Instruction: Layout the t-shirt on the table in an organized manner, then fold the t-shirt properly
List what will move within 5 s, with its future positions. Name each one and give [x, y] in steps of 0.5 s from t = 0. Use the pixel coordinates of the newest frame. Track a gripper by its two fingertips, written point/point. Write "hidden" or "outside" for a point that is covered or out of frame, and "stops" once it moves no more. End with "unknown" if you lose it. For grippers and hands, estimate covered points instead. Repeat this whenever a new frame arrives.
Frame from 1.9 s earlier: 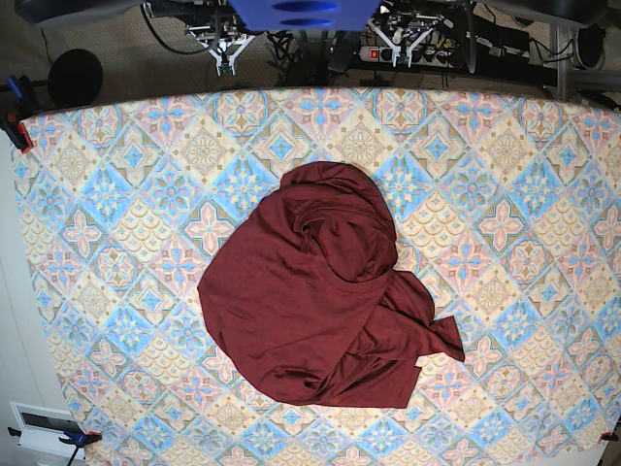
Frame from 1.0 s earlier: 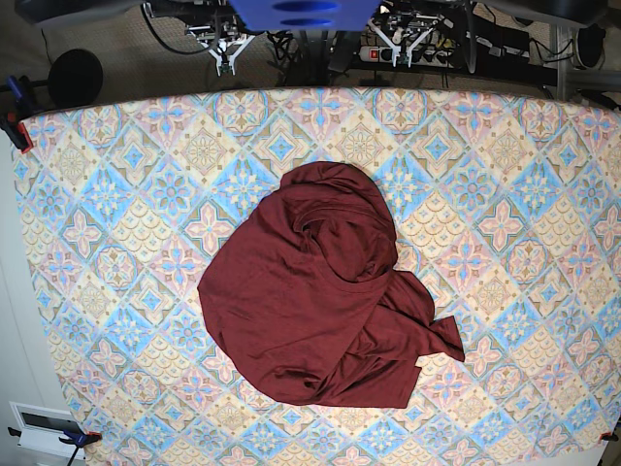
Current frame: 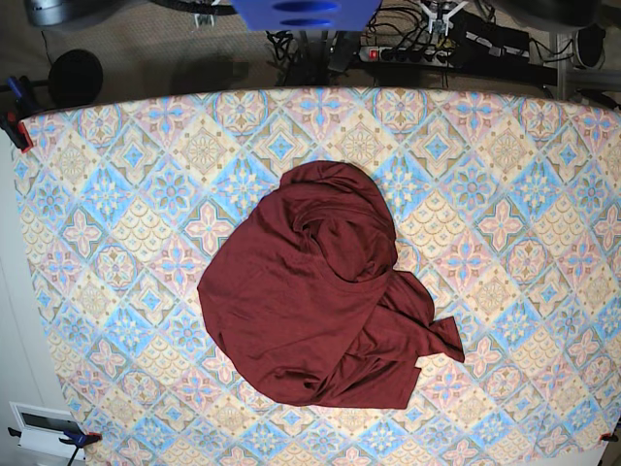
robot's left gripper: [430, 8]/[429, 7] [454, 18]/[454, 18] [458, 53]/[457, 53] [465, 83]/[464, 83] [485, 133]/[484, 133] [491, 144]/[490, 144] [495, 149]/[484, 150] [494, 149]/[484, 150] [494, 149]/[483, 150] [494, 149]/[484, 150] [499, 163]/[488, 163]
robot's right gripper: outside outside [168, 57]/[168, 57] [209, 79]/[209, 79] [293, 152]/[293, 152] [304, 220]/[286, 230] [344, 237]/[327, 247] [323, 238]/[306, 247] [307, 247]/[303, 250] [278, 264]/[278, 264] [159, 304]/[158, 304]

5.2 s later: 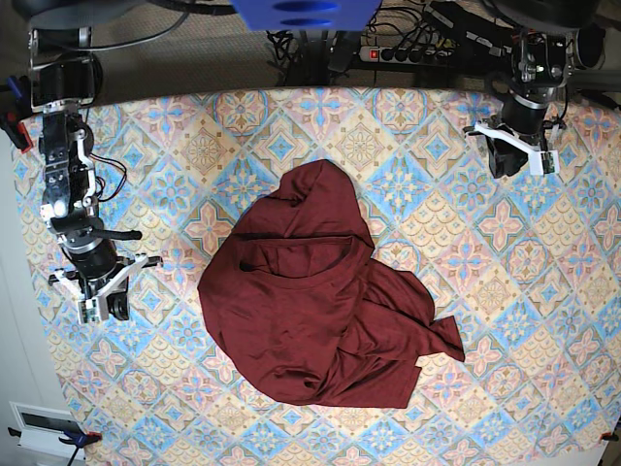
robot's left gripper: [500, 173]/[489, 174] [498, 177]/[488, 178] [498, 169]/[487, 170] [498, 169]/[487, 170] [497, 169]/[487, 170] [497, 169]/[487, 170] [497, 170]/[487, 171] [498, 171]/[487, 172] [512, 215]/[500, 215] [411, 264]/[400, 257] [374, 287]/[362, 276]
robot's right gripper: [129, 308]/[129, 308] [244, 269]/[230, 275] [253, 228]/[237, 241] [241, 219]/[224, 232] [243, 223]/[226, 236] [236, 261]/[218, 274] [237, 242]/[220, 256] [237, 241]/[236, 242] [195, 265]/[193, 267] [187, 265]/[185, 266] [188, 264]/[186, 265]

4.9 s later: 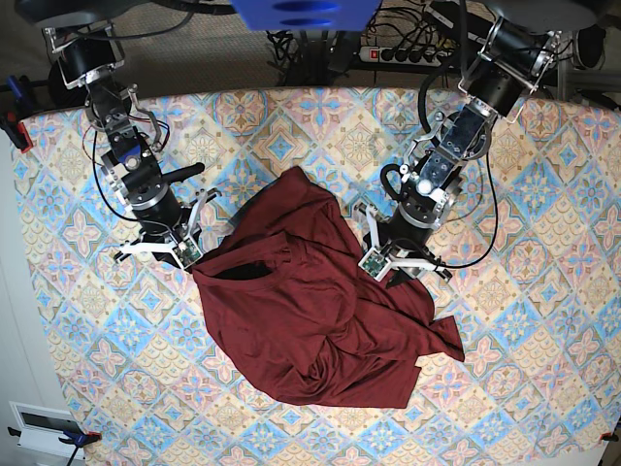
maroon t-shirt: [315, 310] [314, 307] [314, 305] [314, 305] [314, 306] [314, 308] [327, 298] [349, 278] [357, 282] [356, 288] [353, 291]
robot's left gripper: [385, 284]/[373, 274] [349, 287]/[340, 275] [397, 310]/[397, 310] [394, 295]/[387, 289] [360, 303]/[347, 284] [349, 313]/[349, 312] [437, 328]/[437, 327] [566, 333]/[565, 333] [514, 228]/[511, 226] [487, 227]/[474, 210] [439, 240]/[430, 221]
robot's right gripper: [188, 264]/[186, 265] [187, 266]/[185, 267] [203, 231]/[201, 232] [235, 225]/[233, 226] [227, 236]/[225, 238] [225, 237]/[223, 238] [256, 189]/[255, 191] [375, 135]/[374, 137] [392, 165]/[391, 168] [372, 196]/[370, 198] [345, 212]/[344, 214]

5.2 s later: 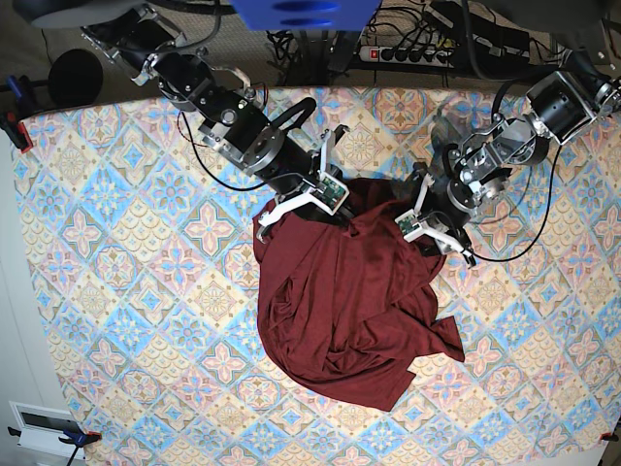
maroon t-shirt: [351, 292] [349, 294] [346, 296] [318, 297] [269, 298] [248, 298] [248, 298] [248, 298] [253, 301] [274, 319] [278, 320]
robot's left gripper: [425, 251]/[417, 235] [444, 298]/[443, 298] [415, 382]/[414, 382] [287, 413]/[286, 412] [318, 366]/[318, 366] [335, 353]/[322, 338] [319, 320]/[309, 302] [302, 322]/[294, 309] [372, 407]/[371, 406] [470, 421]/[458, 415] [400, 330]/[388, 320]
robot's right gripper: [345, 219]/[344, 221] [327, 226]/[325, 228] [334, 235]/[333, 237] [186, 315]/[184, 316] [37, 283]/[35, 283] [66, 295]/[50, 292] [95, 281]/[78, 280] [107, 262]/[89, 262] [127, 252]/[108, 254] [174, 249]/[155, 255] [178, 241]/[159, 247]

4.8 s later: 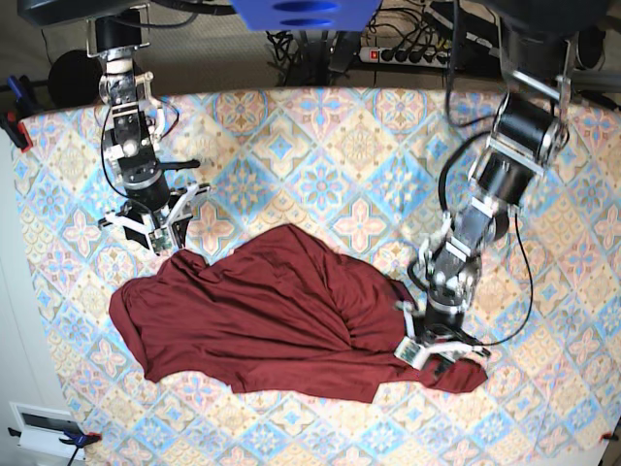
maroon t-shirt: [278, 320] [278, 320] [278, 321] [273, 325] [270, 327] [270, 327] [271, 327] [270, 327] [270, 324] [281, 306] [326, 297]
robot's left gripper: [441, 386]/[428, 378] [399, 304]/[388, 295] [377, 298]/[359, 277] [360, 327]/[360, 326] [336, 328]/[335, 327] [373, 337]/[372, 336] [362, 304]/[342, 284] [322, 311]/[310, 299] [317, 334]/[316, 333] [397, 389]/[396, 387] [490, 380]/[488, 379]
robot's right gripper: [177, 242]/[158, 248] [178, 241]/[159, 246] [185, 239]/[166, 245] [184, 245]/[165, 251] [182, 245]/[163, 251] [184, 237]/[165, 243] [185, 239]/[166, 245] [184, 240]/[165, 246] [184, 241]/[165, 248] [183, 241]/[164, 247] [200, 235]/[181, 242]

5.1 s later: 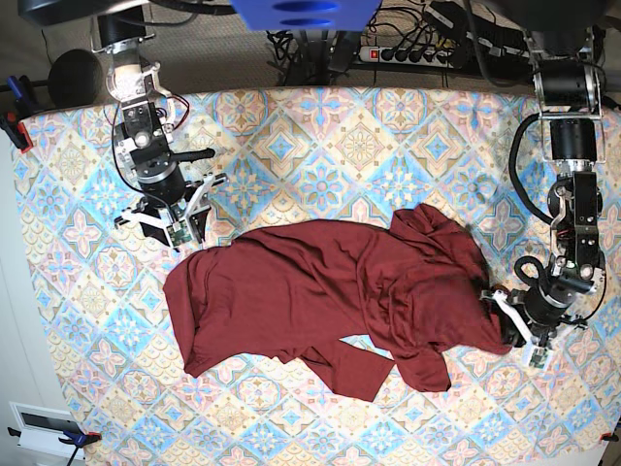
maroon t-shirt: [339, 294] [342, 294] [342, 294] [342, 294] [349, 287] [359, 279] [367, 272] [375, 267] stops
robot's left gripper: [506, 348]/[501, 346] [502, 287]/[482, 278] [427, 230]/[408, 222] [404, 228]/[391, 225] [418, 215]/[417, 214] [498, 200]/[497, 199] [519, 142]/[518, 141] [517, 179]/[491, 158] [529, 251]/[509, 247] [519, 255]/[501, 255] [477, 285]/[476, 285]
robot's right gripper: [198, 235]/[179, 242] [201, 236]/[183, 243] [204, 235]/[185, 243] [204, 235]/[185, 242] [203, 236]/[184, 243] [203, 235]/[184, 242] [203, 235]/[184, 243] [208, 228]/[190, 236] [208, 226]/[189, 234] [207, 231]/[189, 239] [218, 248]/[199, 256]

